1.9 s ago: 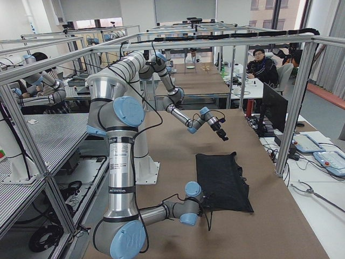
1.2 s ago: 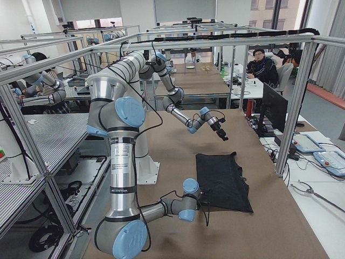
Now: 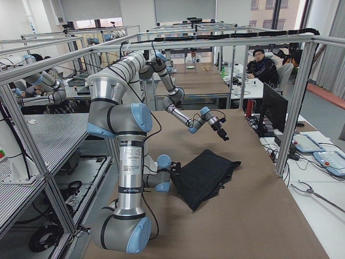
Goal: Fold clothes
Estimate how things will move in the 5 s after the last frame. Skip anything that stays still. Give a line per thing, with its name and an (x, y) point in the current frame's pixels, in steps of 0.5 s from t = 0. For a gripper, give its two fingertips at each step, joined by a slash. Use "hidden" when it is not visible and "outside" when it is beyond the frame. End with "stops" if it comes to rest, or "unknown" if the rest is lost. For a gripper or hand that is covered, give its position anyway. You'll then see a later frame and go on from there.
black garment: (204, 177) (202, 177) (201, 177) (201, 177) (201, 177) (201, 177) (201, 177) (201, 177) (202, 176) (210, 176) (217, 175)
left gripper: (172, 180)/(174, 179) (176, 180)/(179, 177) (180, 180)/(185, 176) (187, 181)/(192, 177) (194, 182)/(199, 179) (200, 183)/(205, 180) stops
right gripper: (225, 141)/(229, 139) (224, 142)/(227, 140) (223, 143)/(226, 141) (216, 146)/(219, 144) (210, 148)/(212, 147) (205, 150)/(207, 149) (205, 150)/(207, 149) (206, 150)/(208, 149) (209, 149)/(211, 148) (223, 150)/(225, 150) (237, 152)/(239, 151)

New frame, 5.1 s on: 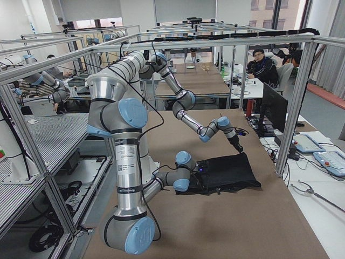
left gripper: (199, 184)/(204, 181) (200, 182)/(205, 179) (202, 180)/(207, 177) (210, 181)/(215, 178) (218, 182)/(222, 179) (223, 185)/(227, 183) (225, 186)/(228, 183) (225, 185)/(227, 183) (225, 184)/(227, 183) (228, 187)/(229, 186) (231, 190)/(232, 189)
right gripper: (241, 153)/(243, 152) (245, 151)/(247, 150) (248, 150)/(251, 148) (247, 149)/(249, 147) stops

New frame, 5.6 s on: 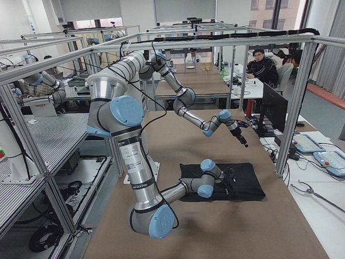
left gripper: (234, 194)/(236, 193) (232, 190)/(236, 188) (234, 190)/(237, 188) (235, 190)/(239, 188) (235, 190)/(239, 188) (236, 190)/(239, 188) (238, 188)/(241, 186) (240, 186)/(243, 184) (242, 186)/(246, 184) (244, 186)/(248, 184) (245, 186)/(249, 185)

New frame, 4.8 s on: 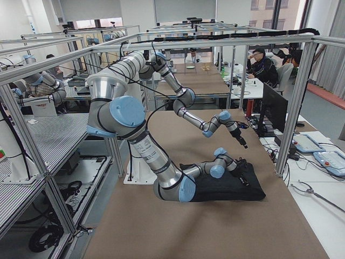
left gripper: (245, 186)/(249, 185) (246, 189)/(249, 188) (248, 194)/(249, 193) (250, 195)/(252, 194) (253, 197)/(255, 195) (247, 196)/(250, 194) (232, 192)/(235, 190) (222, 191)/(226, 189) (216, 193)/(219, 191) (214, 194)/(217, 193) (213, 196)/(216, 195)

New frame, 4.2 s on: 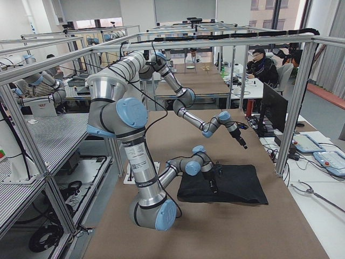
left gripper: (215, 193)/(217, 192) (214, 195)/(216, 194) (213, 197)/(215, 195) (212, 197)/(215, 196) (211, 191)/(215, 189) (206, 193)/(211, 191) (201, 199)/(205, 197) (196, 204)/(200, 202) (188, 203)/(192, 201) (181, 202)/(184, 200) (181, 200)/(183, 199)

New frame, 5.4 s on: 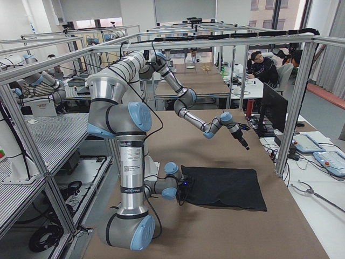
black garment: (221, 188) (223, 187) (224, 187) (225, 186) (225, 186) (225, 186) (225, 186) (225, 186) (223, 186) (216, 186) (208, 185)
left gripper: (183, 199)/(184, 198) (184, 195)/(186, 194) (185, 192)/(187, 191) (186, 189)/(188, 188) (187, 188)/(188, 187) (187, 188)/(188, 187) (187, 188)/(188, 187) (187, 188)/(188, 187) (184, 187)/(186, 186) (179, 184)/(180, 183) (173, 181)/(175, 180)
right gripper: (247, 150)/(250, 148) (241, 150)/(244, 150) (234, 151)/(239, 151) (220, 148)/(226, 148) (208, 150)/(213, 150) (199, 157)/(203, 156) (190, 163)/(193, 162) (186, 165)/(188, 164) (185, 164)/(186, 163) (181, 161)/(183, 160) (177, 157)/(179, 157)

